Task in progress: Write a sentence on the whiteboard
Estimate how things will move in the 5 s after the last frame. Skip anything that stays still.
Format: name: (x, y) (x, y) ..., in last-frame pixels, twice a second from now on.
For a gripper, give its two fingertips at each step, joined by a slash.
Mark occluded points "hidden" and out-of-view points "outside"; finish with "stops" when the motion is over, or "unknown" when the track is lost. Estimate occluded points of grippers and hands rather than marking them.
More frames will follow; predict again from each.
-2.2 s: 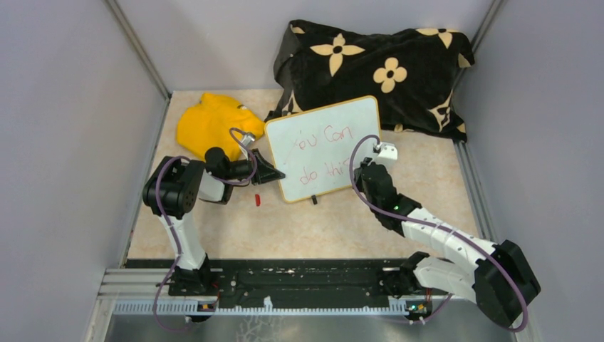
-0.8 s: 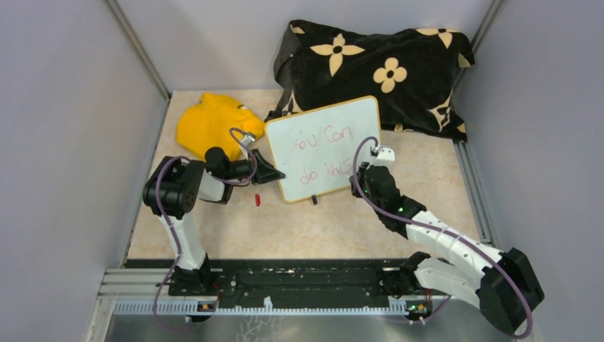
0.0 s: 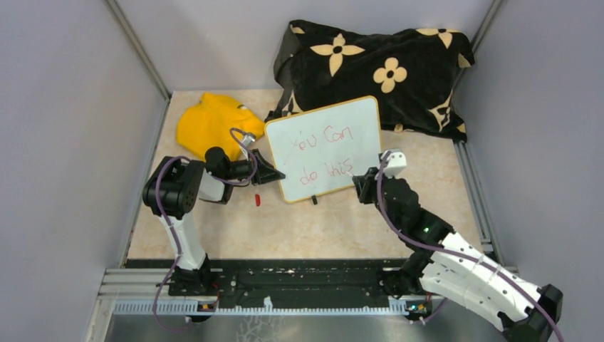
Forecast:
white marker pen: (358, 180) (368, 176) (372, 178) (367, 177) (365, 175) (365, 174) (367, 173) (370, 171) (372, 176) stops
robot's right gripper: (355, 176)/(358, 176) (367, 173)/(369, 174) (371, 176)/(374, 177) (366, 175)/(368, 176) (366, 172)/(368, 173) (365, 172)/(367, 173) (365, 173)/(368, 173) (369, 169)/(371, 169) (372, 174)/(374, 175) stops

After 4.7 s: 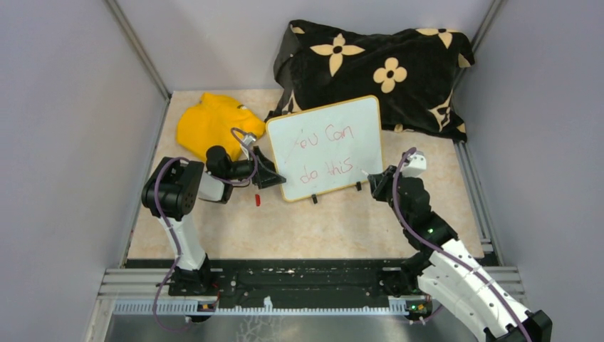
robot's left gripper: (284, 170)/(286, 179) (283, 172)/(286, 181) (270, 166)/(281, 174) (226, 165)/(248, 162) (227, 173)/(250, 170) (225, 179)/(248, 170) (224, 180)/(248, 173) (233, 186)/(256, 181) (240, 200)/(257, 196) (247, 198)/(259, 195) (251, 198)/(259, 197)

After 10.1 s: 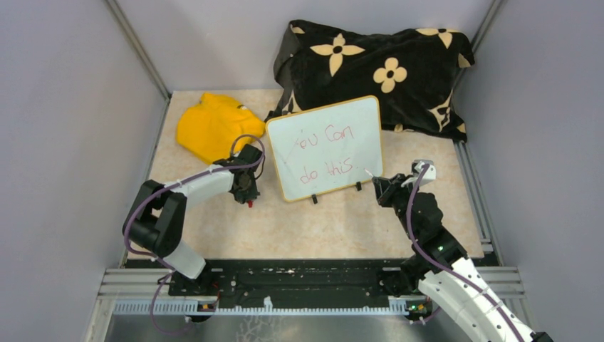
white marker pen: (376, 177) (376, 177) (375, 175) (372, 164) (362, 138) (329, 128) (316, 132) (302, 139) (278, 153) (276, 147) (274, 145)
red marker cap: (250, 201) (249, 200) (245, 196) hidden (256, 124) (256, 106) (249, 95) (247, 92) (238, 104) (239, 107) (240, 109)
robot's left gripper: (248, 201)/(251, 200) (248, 201)/(250, 200) (243, 190)/(245, 189) (234, 158)/(236, 157) (252, 126)/(254, 126) (256, 102)/(257, 102) (247, 92)/(248, 92) (246, 88)/(245, 88) (236, 101)/(235, 101) (238, 103)/(237, 103) (239, 105)/(238, 105)
robot's right gripper: (375, 177)/(377, 177) (375, 177)/(377, 177) (375, 177)/(377, 178) (374, 161)/(376, 161) (362, 134)/(364, 133) (328, 125)/(331, 123) (317, 128)/(320, 127) (304, 139)/(307, 136) (278, 154)/(281, 151) (277, 149)/(280, 146) (275, 147)/(278, 144)

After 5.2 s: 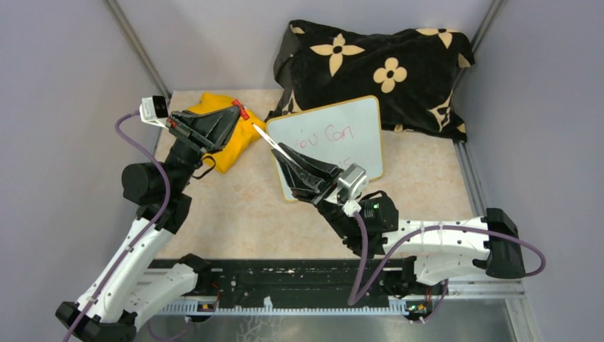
white marker pen: (274, 145) (273, 144) (273, 142) (271, 140) (266, 136) (267, 136) (264, 137) (270, 133) (272, 135) stops
red marker cap: (241, 110) (243, 111) (246, 112) (247, 112) (245, 110) (248, 110) (245, 111) (252, 109) (253, 113) stops
robot's left gripper: (239, 106)/(238, 106) (241, 108)/(240, 108) (245, 110)/(244, 110) (247, 109)/(245, 109) (244, 106)/(243, 106) (248, 107)/(246, 107) (244, 109)/(242, 109) (249, 111)/(236, 112) (246, 100)/(236, 105) (254, 102)/(248, 106) (254, 105)/(250, 108)
robot's right gripper: (276, 146)/(279, 144) (276, 146)/(279, 143) (275, 146)/(278, 143) (272, 141)/(275, 138) (264, 133)/(268, 131) (264, 132)/(268, 130) (262, 133)/(265, 131) (263, 132)/(267, 130) (272, 135)/(276, 133) (267, 140)/(270, 137) (272, 136)/(275, 134)

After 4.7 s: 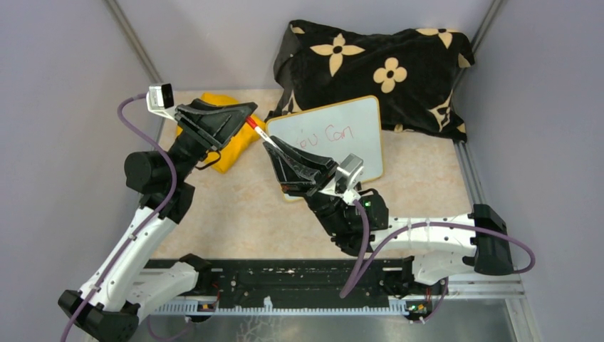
white marker pen: (270, 142) (273, 137) (271, 139) (269, 138) (267, 137) (269, 133) (267, 129) (265, 131) (264, 134) stops
red marker cap: (249, 120) (254, 115) (251, 117) (249, 116) (248, 115) (251, 109) (248, 106) (244, 108) (243, 112) stops
robot's left gripper: (254, 103)/(249, 106) (254, 106)/(250, 109) (255, 108)/(251, 111) (253, 110)/(253, 110) (253, 110)/(253, 110) (259, 105)/(259, 105) (262, 98)/(262, 98) (269, 118)/(266, 120) (271, 125)/(269, 133) (252, 113)/(253, 118) (262, 115)/(262, 116)
robot's right gripper: (268, 139)/(271, 137) (272, 136)/(275, 134) (269, 138)/(272, 135) (268, 138)/(271, 135) (265, 135)/(268, 133) (267, 129)/(270, 127) (269, 123)/(272, 121) (261, 124)/(265, 122) (265, 130)/(267, 127) (265, 135)/(268, 133) (267, 135)/(270, 132)

